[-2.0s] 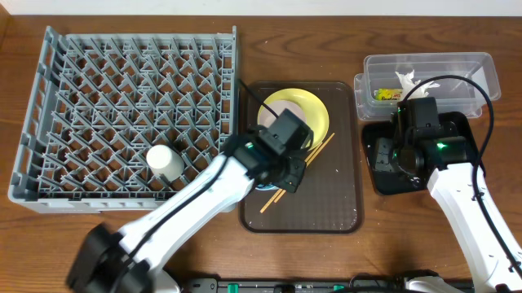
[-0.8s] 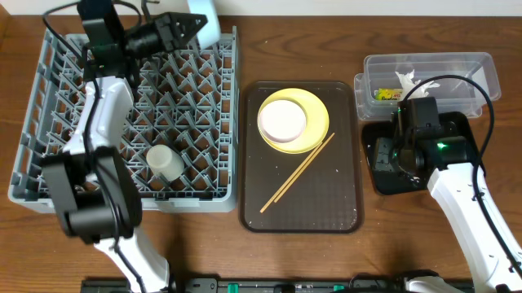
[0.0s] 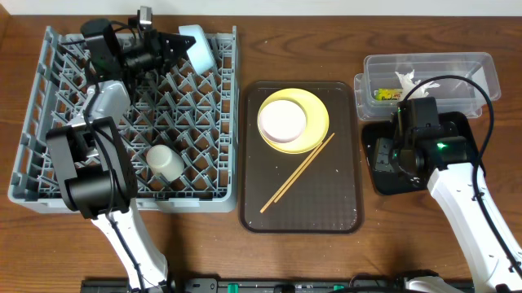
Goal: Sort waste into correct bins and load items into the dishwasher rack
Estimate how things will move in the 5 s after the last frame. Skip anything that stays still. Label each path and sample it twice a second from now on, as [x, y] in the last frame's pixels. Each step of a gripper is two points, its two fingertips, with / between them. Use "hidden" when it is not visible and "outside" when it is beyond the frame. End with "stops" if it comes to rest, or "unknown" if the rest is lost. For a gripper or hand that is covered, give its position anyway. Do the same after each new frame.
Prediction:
light blue bowl: [197, 49] [190, 50] [189, 60] stops
pale pink bowl: [281, 121] [281, 121] [281, 121] [281, 121] [281, 121] [281, 121] [281, 121] [281, 121] hidden [222, 86] [200, 91]
robot's left gripper: [194, 39]/[194, 39] [184, 49]/[186, 41] [176, 67]/[177, 47] [176, 81]/[180, 59] [157, 87]/[175, 68] [217, 97]/[252, 97] [286, 116]/[317, 128] [296, 133]/[300, 135] [298, 108]/[300, 109] [230, 78]/[231, 78] [201, 79]/[201, 78]
robot's right gripper: [377, 156]/[398, 160] [377, 157]/[398, 161] [377, 157]/[398, 161] [377, 157]/[398, 161] [377, 156]/[398, 160] [379, 160]/[402, 166] [390, 162]/[416, 173] stops

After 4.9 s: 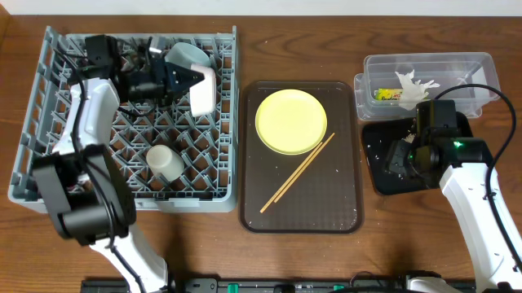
pale pink bowl: [202, 90] [191, 95] [189, 104] [183, 108] [179, 110] hidden hidden [178, 110] stops
robot's left gripper: [203, 77]/[203, 76] [186, 81]/[186, 80] [176, 106]/[182, 88] [146, 102]/[164, 83] [133, 128]/[164, 111] [166, 127]/[204, 120] [253, 103]/[292, 113] [290, 133]/[320, 150] [275, 163]/[303, 179] [275, 174]/[297, 185] [277, 177]/[296, 186]
robot's right gripper: [390, 162]/[416, 172] [390, 162]/[416, 172] [390, 162]/[416, 172] [390, 160]/[416, 170] [370, 127]/[398, 135] [336, 124]/[361, 125] [377, 145]/[406, 152] [402, 155]/[432, 168] stops

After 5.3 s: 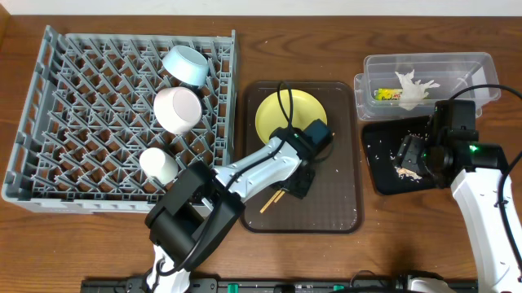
yellow plate: [291, 122] [278, 114] [278, 114] [278, 114] [278, 114] [278, 114] [278, 114] [278, 114] [278, 114] [278, 114] [278, 129]
wooden chopstick: [292, 177] [291, 179] [291, 179] [268, 151] [231, 122] [217, 117] [219, 127] [218, 131] stops
wooden chopstick: [304, 168] [299, 165] [299, 165] [275, 137] [235, 110] [220, 104] [225, 122] [226, 131] stops
robot's left gripper: [282, 182]/[298, 190] [289, 187]/[292, 188] [289, 184]/[292, 186] [277, 168]/[280, 170] [221, 134]/[225, 135] [214, 129]/[217, 129] [204, 131]/[225, 134] [220, 103]/[244, 109] [280, 117]/[300, 130] [283, 138]/[300, 151] [296, 152]/[298, 154]

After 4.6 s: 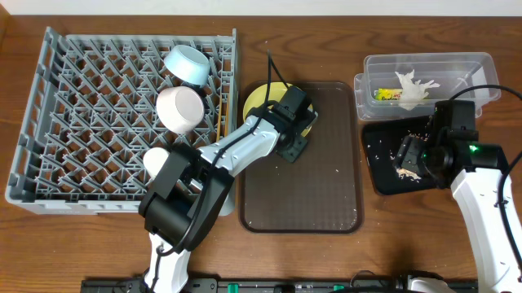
yellow plate: [278, 114] [278, 133] [287, 109] [244, 88] [219, 86] [218, 90] [222, 95] [225, 99] stops
robot's left gripper: [284, 140]/[298, 151] [301, 156]/[302, 158] [313, 139]/[314, 140] [264, 92]/[265, 92] [219, 75]/[219, 75] [218, 82]/[218, 82] [207, 90]/[219, 77] [155, 88]/[184, 75] [134, 160]/[168, 144] [137, 171]/[178, 162] [123, 187]/[170, 178]
robot's right gripper: [401, 157]/[432, 170] [401, 158]/[432, 171] [401, 158]/[432, 172] [401, 159]/[432, 172] [401, 159]/[432, 172] [401, 159]/[432, 172] [400, 157]/[433, 171] [383, 106]/[419, 114] [370, 154]/[407, 161] [383, 160]/[425, 165] [400, 167]/[447, 173]

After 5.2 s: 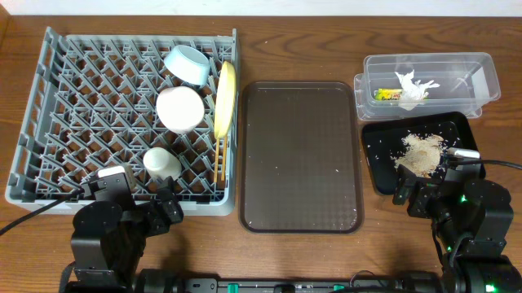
robot's left gripper: [123, 190]/[170, 180] [123, 190]/[170, 180] [123, 190]/[170, 180] [124, 190]/[171, 180] [124, 190]/[171, 180] [124, 190]/[171, 180] [124, 190]/[171, 180] [126, 193]/[170, 182] [132, 174]/[173, 165] [136, 169]/[178, 164] [138, 169]/[180, 165]
robot's right gripper: [401, 167]/[448, 173] [400, 171]/[447, 178] [393, 173]/[439, 176] [385, 161]/[431, 158] [372, 170]/[414, 166] stops

